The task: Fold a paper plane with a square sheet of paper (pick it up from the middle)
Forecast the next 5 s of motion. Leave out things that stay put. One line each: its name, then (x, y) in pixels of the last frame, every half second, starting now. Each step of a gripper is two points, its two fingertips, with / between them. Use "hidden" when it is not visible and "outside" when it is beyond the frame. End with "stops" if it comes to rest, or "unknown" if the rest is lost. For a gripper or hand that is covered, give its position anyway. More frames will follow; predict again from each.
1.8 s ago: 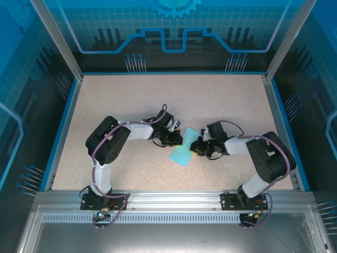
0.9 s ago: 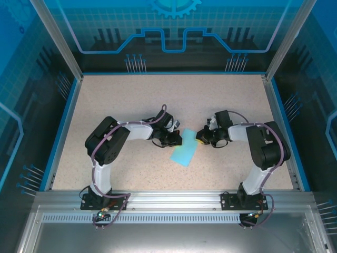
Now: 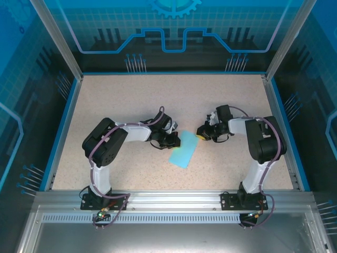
light blue folded paper: (184, 149) (182, 150) (181, 150) (180, 150) (178, 150) stops
robot's left gripper: (180, 147)/(180, 147) (171, 147)/(173, 146) (163, 140)/(165, 139) (163, 141)/(165, 140) (162, 142)/(165, 140) (160, 144)/(164, 142) (162, 148)/(168, 145) (164, 149)/(170, 146) (165, 150)/(171, 147) (165, 152)/(171, 149) (163, 158)/(170, 155)
robot's right gripper: (196, 135)/(197, 136) (193, 130)/(195, 131) (189, 149)/(193, 151) (186, 148)/(189, 149) (182, 144)/(184, 145) (176, 140)/(180, 140) (180, 148)/(184, 149) (181, 152)/(185, 153) stops

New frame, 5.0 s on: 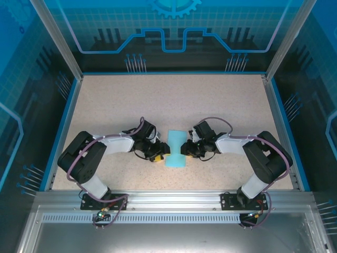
robot's left gripper: (163, 159)/(170, 155) (167, 159)/(172, 156) (170, 157)/(173, 155) (172, 153)/(174, 151) stops
robot's right gripper: (181, 153)/(185, 154) (182, 153)/(185, 154) (182, 153)/(186, 154) (180, 150)/(187, 149) (166, 166)/(176, 158) (163, 168)/(172, 159) (170, 162)/(175, 158) (175, 160)/(177, 159) (167, 164)/(177, 156) (173, 161)/(176, 159) (178, 158)/(178, 158)

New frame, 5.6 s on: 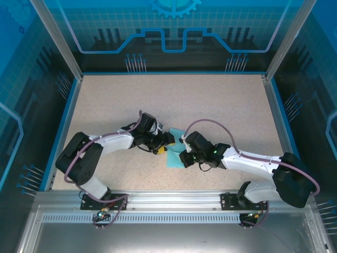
robot's left gripper: (167, 150)/(175, 144) (169, 148)/(173, 146) (174, 152)/(177, 151) (176, 153)/(179, 152) (176, 153)/(179, 152) (176, 153)/(179, 152) (176, 153)/(179, 152) (179, 152)/(179, 152) (179, 152)/(180, 152) (180, 153)/(180, 153) (179, 155)/(179, 155)

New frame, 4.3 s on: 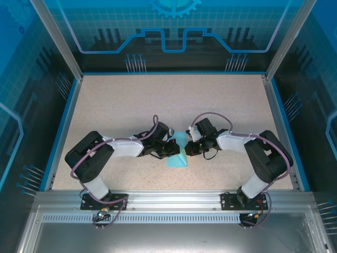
robot's right gripper: (186, 152)/(186, 152) (186, 152)/(186, 152) (186, 153)/(186, 153) (186, 152)/(186, 152) (186, 152)/(187, 152) (182, 151)/(182, 151) (182, 160)/(182, 160) (182, 163)/(182, 163) (185, 165)/(186, 165) (188, 166)/(188, 166) (183, 161)/(184, 161)

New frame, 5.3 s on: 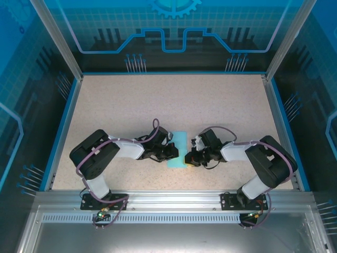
robot's left gripper: (178, 156)/(178, 156) (178, 156)/(178, 156) (176, 154)/(177, 153) (170, 147)/(171, 147) (167, 143)/(168, 142) (175, 148)/(177, 148) (174, 150)/(175, 149) stops
robot's right gripper: (184, 163)/(185, 163) (182, 160)/(182, 160) (183, 164)/(183, 164) (183, 164)/(183, 164) (183, 163)/(183, 163) (183, 163)/(183, 163) (181, 160)/(181, 160) (177, 159)/(177, 159) (182, 164)/(184, 165) (187, 166)/(188, 166) (180, 158)/(181, 159)

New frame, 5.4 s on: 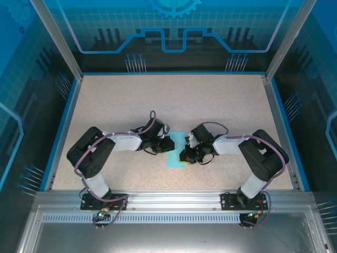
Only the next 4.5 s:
robot's left gripper: (172, 149)/(174, 148) (175, 149)/(176, 149) (172, 150)/(173, 150) (169, 148)/(169, 147) (167, 142)/(169, 141) (173, 149)/(175, 149) (173, 150)/(174, 150) stops
robot's right gripper: (180, 161)/(181, 161) (180, 161)/(181, 161) (180, 162)/(181, 162) (182, 163)/(183, 163) (181, 162)/(184, 163) (183, 156)/(189, 158) (182, 157)/(188, 159) (180, 155)/(184, 156) (182, 156)/(188, 158) (181, 156)/(185, 157)

